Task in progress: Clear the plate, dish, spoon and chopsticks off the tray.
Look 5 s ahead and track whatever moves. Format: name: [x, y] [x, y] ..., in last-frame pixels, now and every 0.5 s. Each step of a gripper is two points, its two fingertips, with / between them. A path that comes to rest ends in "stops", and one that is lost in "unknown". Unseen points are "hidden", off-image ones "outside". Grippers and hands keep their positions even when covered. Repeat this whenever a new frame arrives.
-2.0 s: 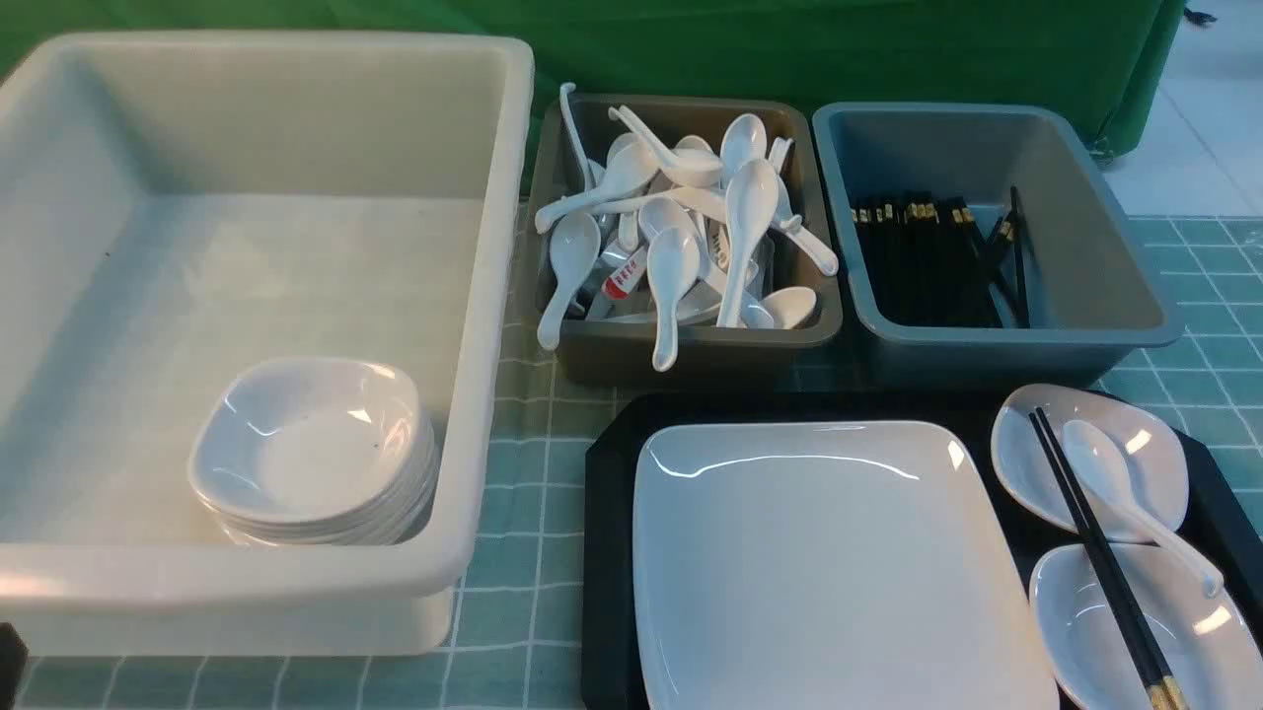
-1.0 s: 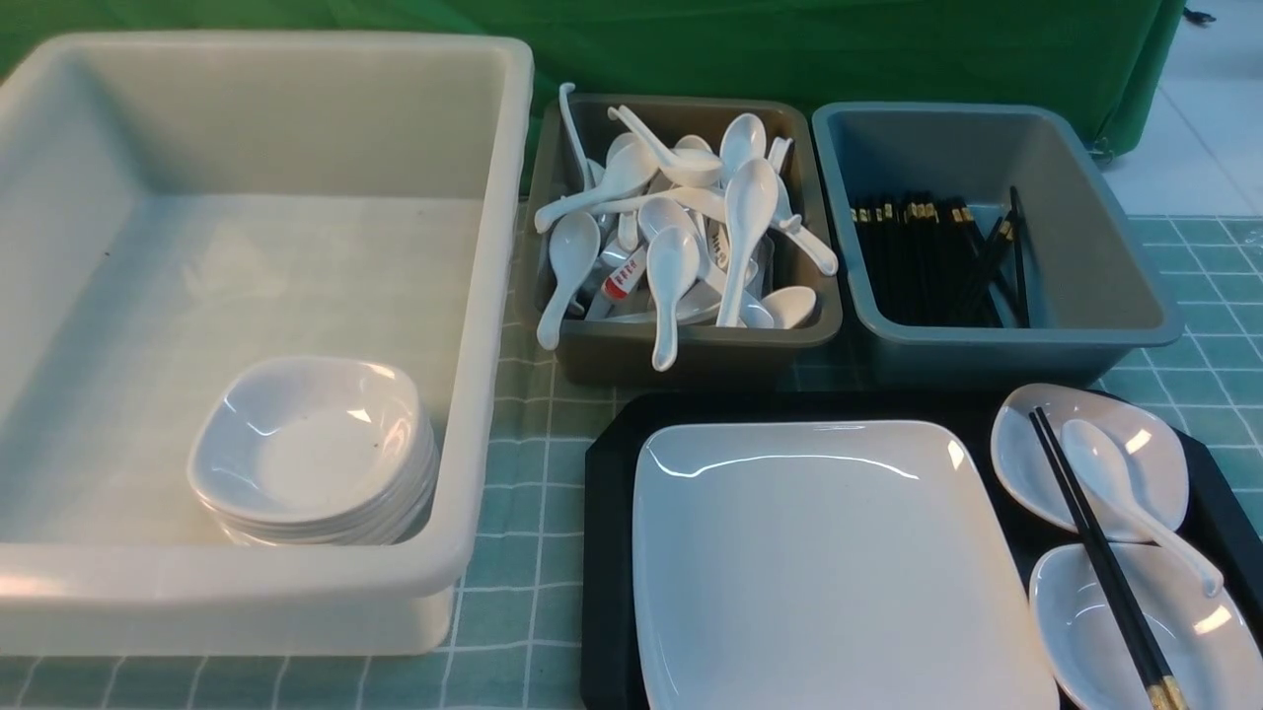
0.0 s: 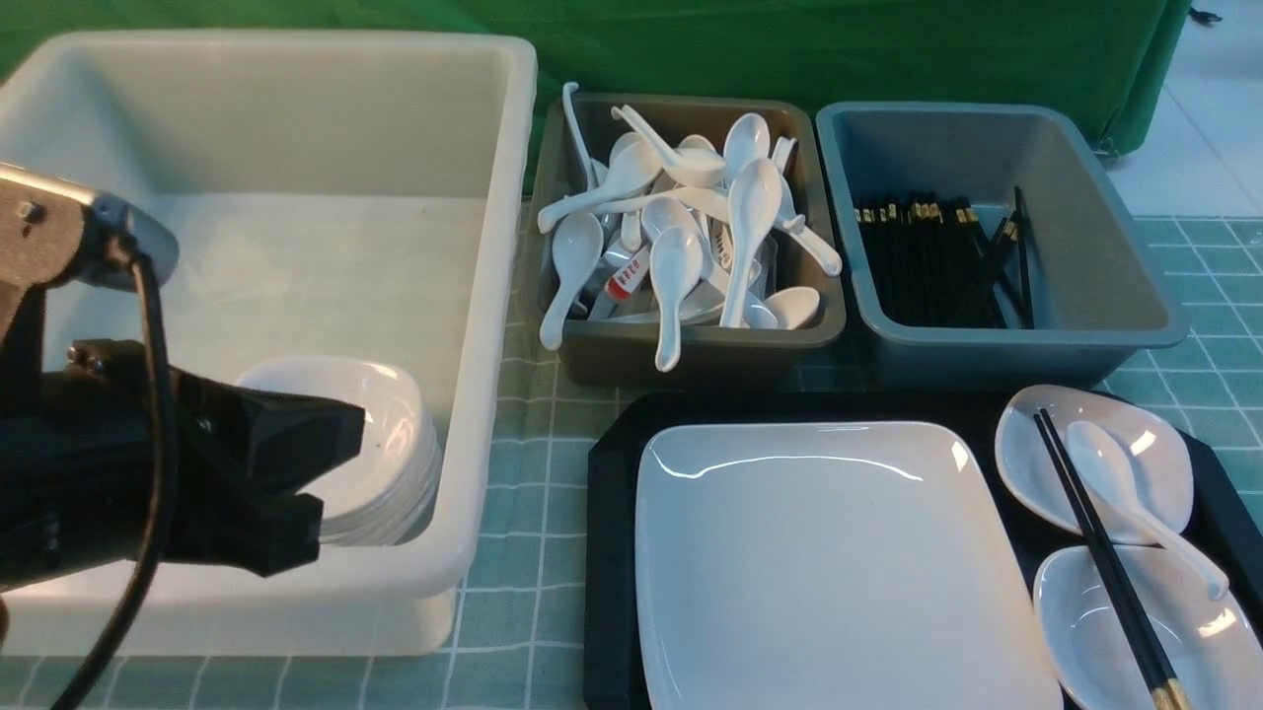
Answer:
black chopsticks with gold bands: [1107, 564] [1107, 564] [1107, 564] [1107, 564] [1121, 554] [1066, 122] [1023, 205] [995, 260] stops
robot's left gripper: [347, 427]/[349, 428] [412, 478]/[414, 480] [362, 497]/[363, 500] [361, 495]/[363, 497] [362, 498]/[364, 501] [311, 366]/[314, 368] [315, 393]/[317, 395] [319, 426]/[321, 428] [335, 436]/[337, 438] stops
robot's right gripper: outside [1216, 587]/[1261, 571] [1076, 594]/[1140, 568] [1075, 609]/[1138, 592] [1126, 610]/[1145, 603] [1042, 171]/[1062, 169] [951, 179]/[1011, 184] [1119, 371]/[1182, 354] [1080, 461]/[1144, 440] [1066, 481]/[1128, 462] [1077, 480]/[1123, 466]

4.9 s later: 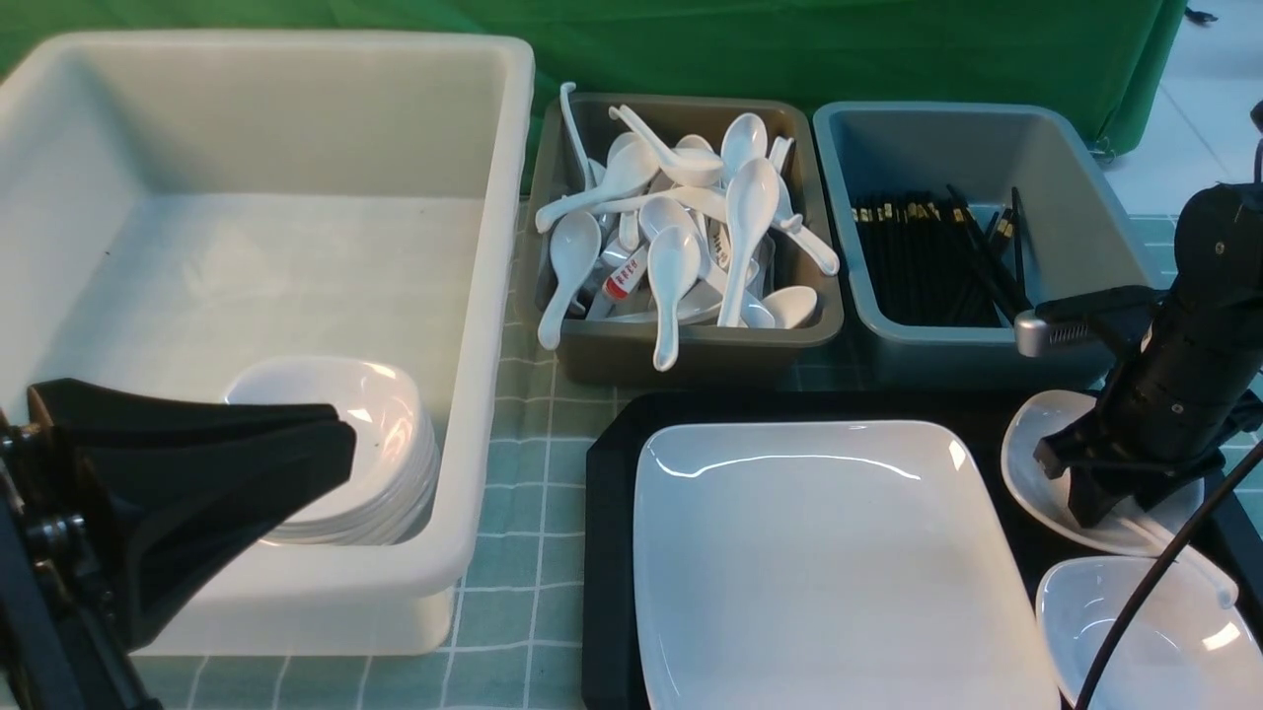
white soup spoon: [1147, 513] [1181, 429] [1117, 333] [802, 161] [765, 208] [758, 217] [758, 217] [758, 217] [758, 217] hidden [758, 217]
small white dish: [1152, 645] [1152, 645] [1152, 645] [1152, 645] [1152, 645] [1152, 645] [1152, 645] [1152, 645] [1209, 579] [695, 193] [296, 351]
robot's left gripper: [339, 442]/[341, 445] [347, 450]/[349, 453] [342, 437]/[344, 439] [335, 419]/[338, 422] [338, 428]/[341, 431] [367, 509]/[369, 513] [399, 504]/[401, 507] [411, 542]/[413, 546] [415, 557]/[417, 562] [90, 418]/[93, 421] outside
robot's right gripper: [1074, 482]/[1120, 468] [1128, 401]/[1181, 384] [1052, 308]/[1105, 297] [746, 82]/[790, 77] [793, 58]/[846, 44] [1063, 192]/[1070, 188] outside/[1167, 675] outside/[1109, 653] [1132, 628]/[1140, 620] [715, 209]/[723, 196] [257, 362]/[259, 348]

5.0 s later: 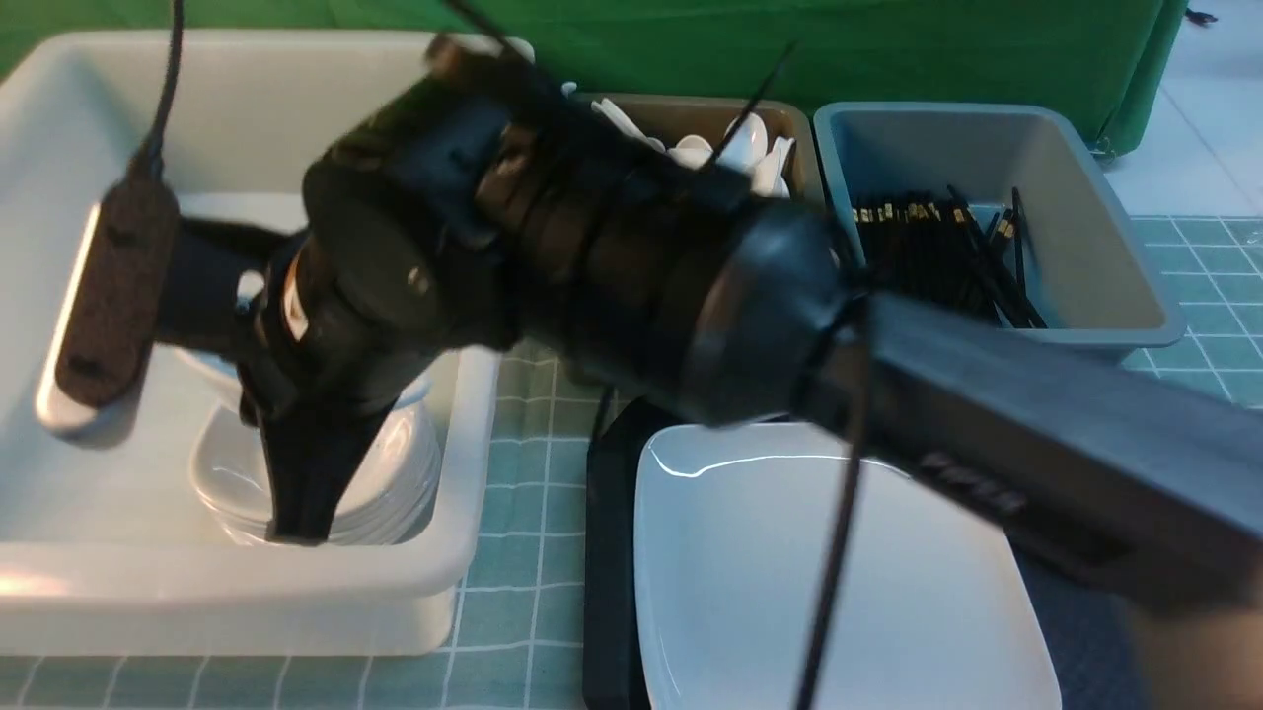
small white dish: [296, 351] [300, 430] [302, 428] [304, 426] [306, 424] [306, 424] [306, 424] [306, 424] [306, 424] [303, 432] [302, 434]
small white dish: hidden [1097, 469] [1097, 469] [1097, 469] [1097, 469] [1086, 448] [930, 356] [382, 322] [280, 398] [300, 418] [304, 418]
robot's left gripper: outside outside outside [149, 514]/[152, 518] [163, 528]/[166, 532] [169, 550]/[172, 554] [130, 530]/[133, 534] outside outside outside [562, 620]/[563, 624]
robot's right gripper: [257, 362]/[259, 348] [275, 455]/[287, 367] [540, 213]/[555, 177] [1082, 514]/[1122, 457] [1022, 519]/[1055, 462] [1035, 510]/[1044, 494] [863, 292]/[870, 281] [230, 300]/[234, 286] [226, 455]/[253, 380] [316, 214]/[358, 146] [977, 337]/[984, 329]

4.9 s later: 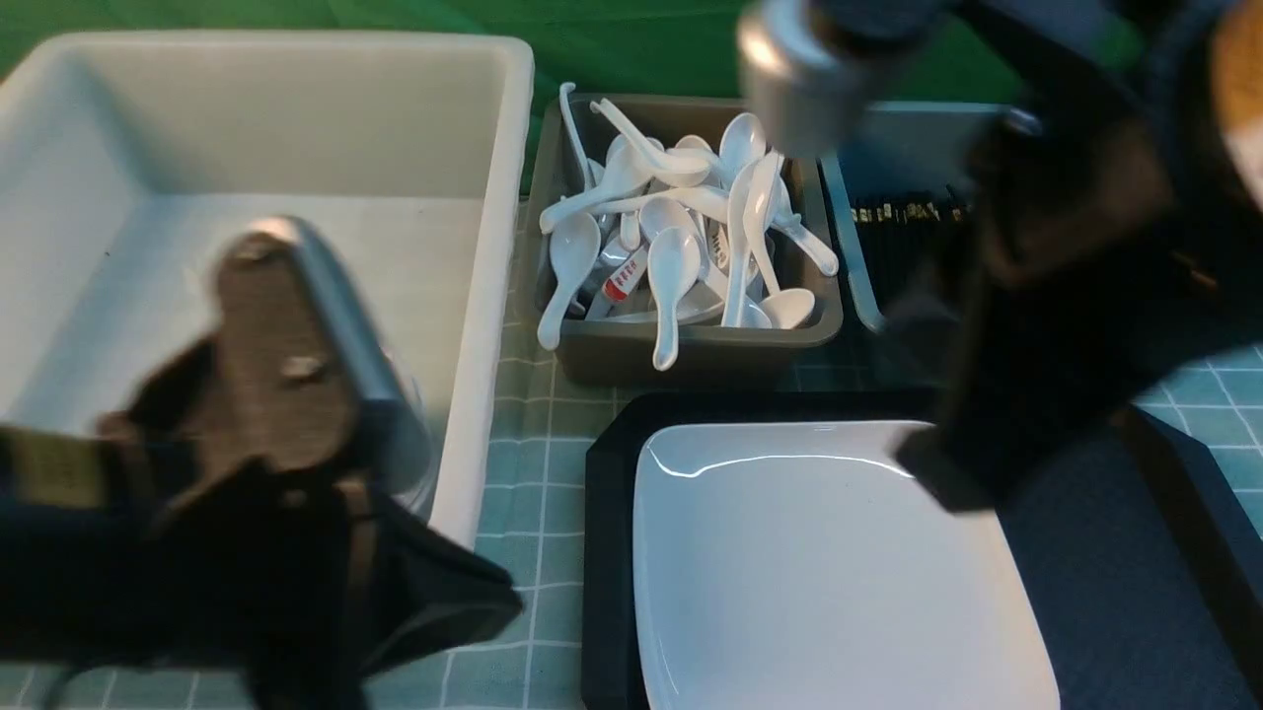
large white square plate: [835, 580] [835, 580] [837, 578] [829, 566] [830, 581] [862, 570] [752, 357] [429, 166] [216, 226] [213, 258] [231, 284]
robot's left gripper: [479, 604]/[480, 607] outside [707, 674]/outside [714, 686]/outside [733, 684]/outside [787, 691]/[786, 697] [826, 392]/[827, 402] [354, 126]/[357, 133] [266, 225]/[269, 229] [301, 225]/[314, 238] [319, 242]/[354, 269]
robot's right gripper: [844, 269]/[851, 261] outside outside outside outside outside outside outside outside outside outside

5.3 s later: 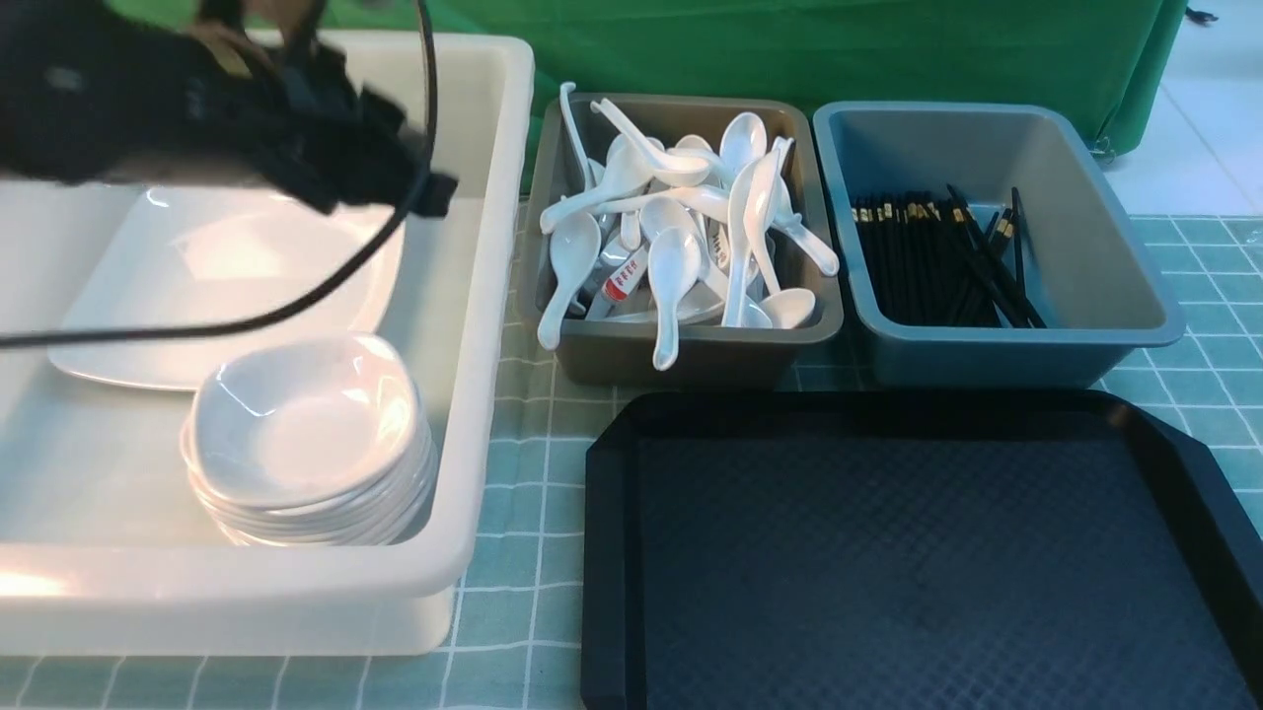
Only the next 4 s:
robot's left gripper: [400, 143]/[414, 151] [222, 276]/[224, 277] [255, 473]/[258, 474] [278, 571]/[280, 573] [278, 574]/[280, 575] [278, 575]/[281, 577] [277, 579]/[280, 581] outside [37, 642]/[41, 641]

